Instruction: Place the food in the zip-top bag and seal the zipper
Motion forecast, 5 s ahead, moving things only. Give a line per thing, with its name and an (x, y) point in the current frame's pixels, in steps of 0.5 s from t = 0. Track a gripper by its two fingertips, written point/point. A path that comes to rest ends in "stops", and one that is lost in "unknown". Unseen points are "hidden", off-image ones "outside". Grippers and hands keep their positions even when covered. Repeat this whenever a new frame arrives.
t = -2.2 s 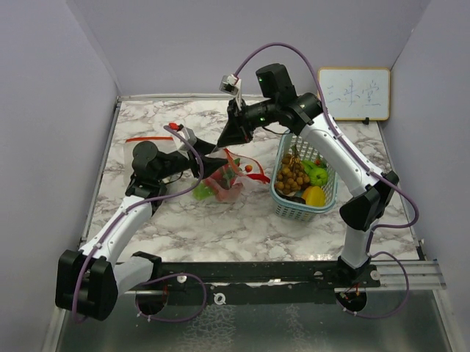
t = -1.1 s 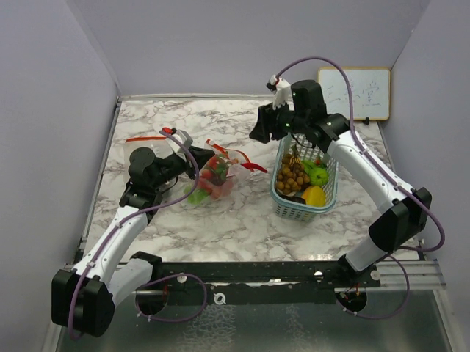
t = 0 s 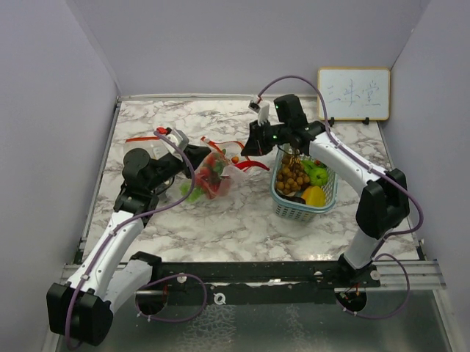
zip-top bag with red and green produce: (217, 170) (216, 172) (212, 178) (211, 181) (209, 185) (211, 184) (211, 182) (212, 181) (215, 178) (223, 170) (228, 163)
red chili pepper: (252, 164) (242, 158) (232, 159) (235, 163) (240, 169) (239, 167) (237, 166) (238, 165) (241, 162) (245, 160) (247, 162)
robot's left gripper: (210, 148)/(210, 148) (199, 153)/(199, 153) (202, 157)/(202, 157) (203, 163)/(203, 163) (205, 162)/(205, 162) (205, 161)/(205, 161) (206, 161)/(206, 161) (206, 159)/(206, 159) (206, 160)/(206, 160) (196, 158)/(196, 158) (196, 161)/(196, 161)
robot's right gripper: (242, 153)/(243, 152) (245, 123)/(246, 122) (232, 147)/(245, 137) (227, 145)/(235, 135) (226, 159)/(231, 151) (235, 157)/(244, 145) (237, 152)/(246, 139) (234, 161)/(239, 151) (235, 153)/(236, 152) (239, 130)/(240, 129) (241, 137)/(242, 136)

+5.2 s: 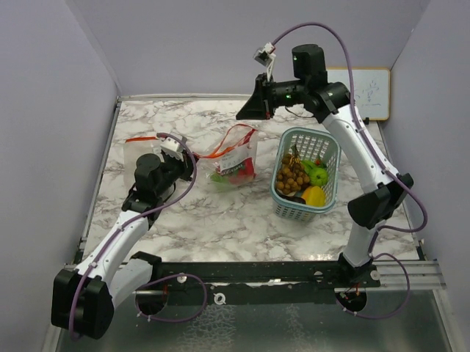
zip-top bag with red and green produce: (231, 159) (228, 161) (226, 162) (223, 164) (222, 165) (221, 167) (223, 168) (223, 167) (222, 170) (225, 172) (231, 172)
red chili pepper: (248, 163) (247, 164) (245, 164) (244, 165) (242, 166) (241, 166) (244, 169) (242, 168) (241, 171) (245, 176) (251, 177)
robot's left gripper: (198, 155)/(198, 155) (198, 160)/(198, 160) (204, 131)/(204, 131) (213, 145)/(213, 145) (214, 147)/(214, 147) (214, 147)/(214, 147) (214, 147)/(214, 147) (214, 147)/(214, 147) (214, 149)/(214, 149) (213, 138)/(217, 143) (219, 146)/(223, 153)
robot's right gripper: (236, 117)/(237, 116) (242, 134)/(244, 133) (238, 118)/(243, 106) (230, 129)/(228, 109) (214, 145)/(209, 130) (212, 143)/(207, 133) (210, 141)/(207, 135) (208, 136)/(207, 135) (213, 139)/(212, 137) (216, 139)/(215, 138) (217, 141)/(217, 140)

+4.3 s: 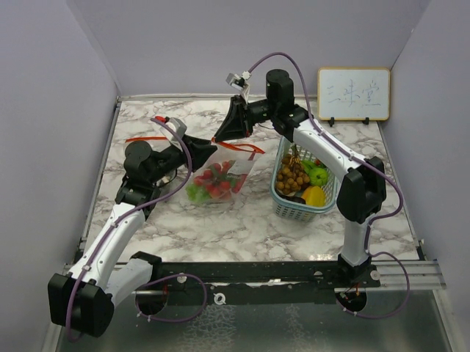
zip-top bag with red and green produce: (223, 172) (229, 172) (233, 172) (227, 172) (226, 171) (225, 171) (230, 170) (234, 169) stops
red chili pepper: (243, 176) (249, 177) (252, 177) (247, 178) (246, 177) (243, 178) (249, 177) (254, 176) stops
robot's left gripper: (213, 142)/(217, 146) (215, 142)/(220, 148) (224, 151)/(224, 151) (221, 149)/(221, 149) (216, 149)/(217, 151) (215, 141)/(217, 143) (224, 152)/(227, 157) (226, 151)/(229, 158) (230, 151)/(230, 151) (207, 133)/(207, 133) (221, 144)/(224, 149)
robot's right gripper: (215, 139)/(215, 138) (217, 140)/(216, 139) (217, 141)/(217, 140) (218, 139)/(217, 138) (222, 140)/(222, 139) (225, 142)/(224, 141) stops

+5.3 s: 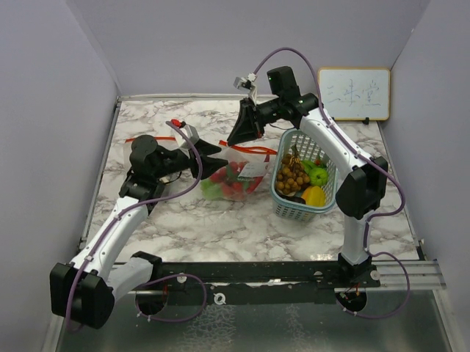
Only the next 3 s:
zip-top bag with red and green produce: (236, 172) (236, 172) (236, 172) (236, 172) (232, 171) (215, 166) (207, 165)
red chili pepper: (256, 180) (256, 180) (256, 180) (256, 180) (250, 181) (226, 184) (220, 182)
robot's left gripper: (223, 149)/(228, 161) (222, 144)/(229, 156) (218, 135)/(227, 149) (229, 145)/(230, 147) (222, 145)/(222, 145) (187, 134)/(187, 134) (179, 135)/(180, 135)
robot's right gripper: (227, 143)/(227, 142) (228, 144)/(227, 143) (228, 145)/(228, 144) (229, 145)/(229, 144) (230, 145)/(229, 144) (243, 151)/(243, 150) (250, 150)/(254, 146)

